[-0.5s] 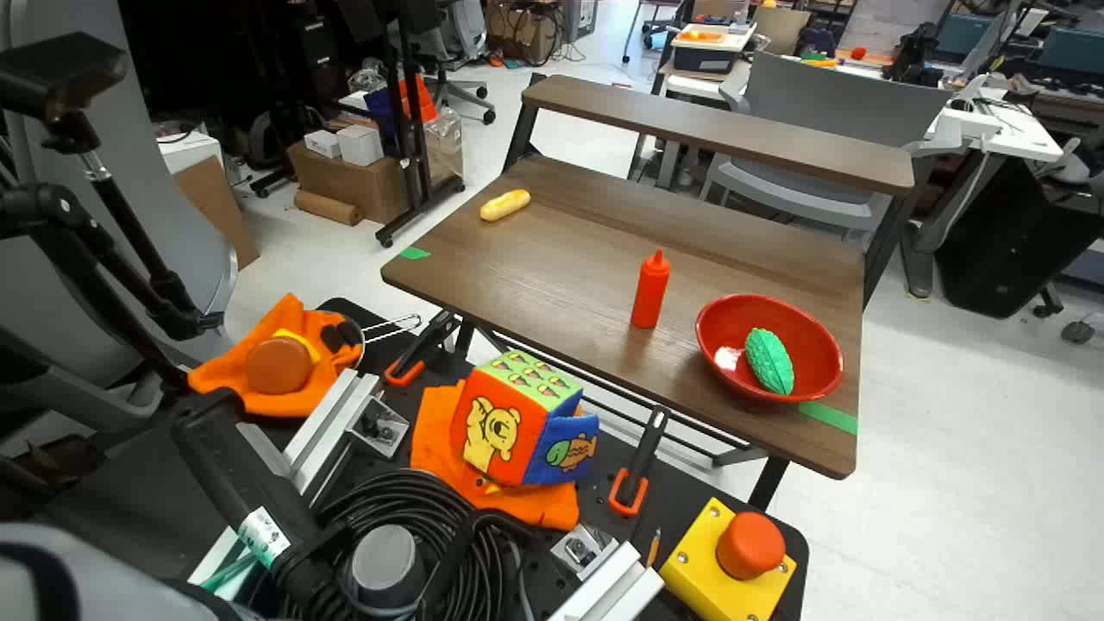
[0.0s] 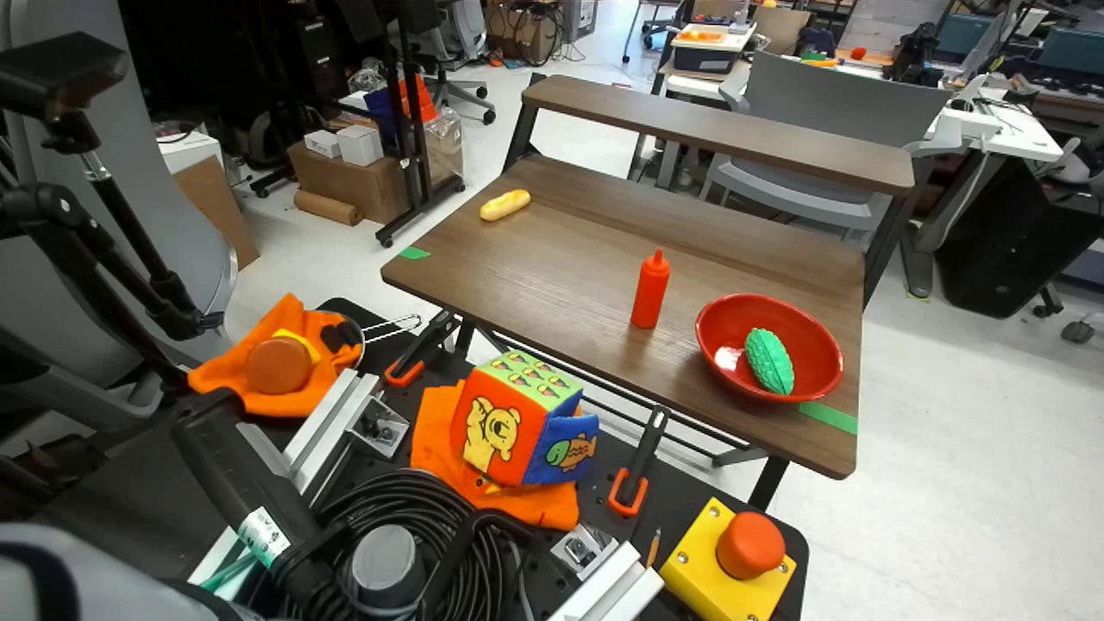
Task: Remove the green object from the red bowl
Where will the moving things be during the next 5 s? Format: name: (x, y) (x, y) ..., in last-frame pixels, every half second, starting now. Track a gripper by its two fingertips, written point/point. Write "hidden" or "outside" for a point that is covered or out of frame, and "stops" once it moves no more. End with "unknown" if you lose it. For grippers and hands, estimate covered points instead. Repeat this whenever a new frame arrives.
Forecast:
gripper: (429, 25)/(375, 34) (565, 19)/(489, 34) (813, 64)/(689, 66) (881, 169)/(765, 152) (839, 252)/(746, 238) (823, 296)/(741, 290) (825, 323)/(748, 325) (824, 340)/(749, 349) (819, 349)/(745, 360) (792, 366)/(754, 372) (792, 356)/(756, 364)

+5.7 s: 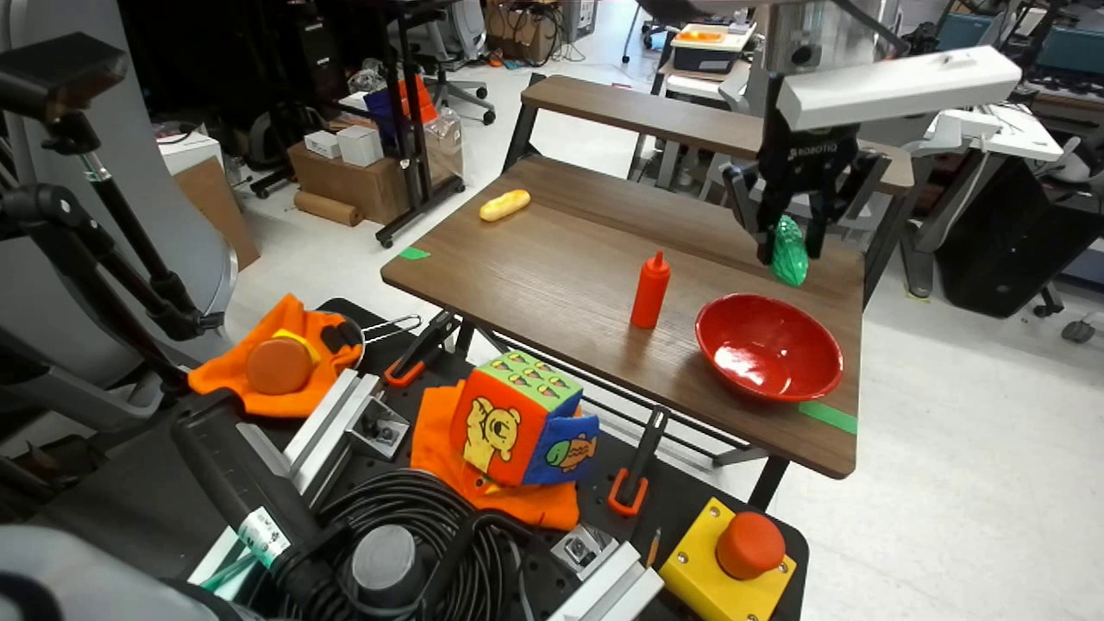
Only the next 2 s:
green bumpy toy gourd: (788, 250) (699, 216) (611, 182) (578, 223) (561, 262)
gripper: (808, 256)/(767, 261) (713, 156)/(676, 158) (621, 174)/(588, 174) (596, 240)/(566, 236) (567, 280)/(540, 275)

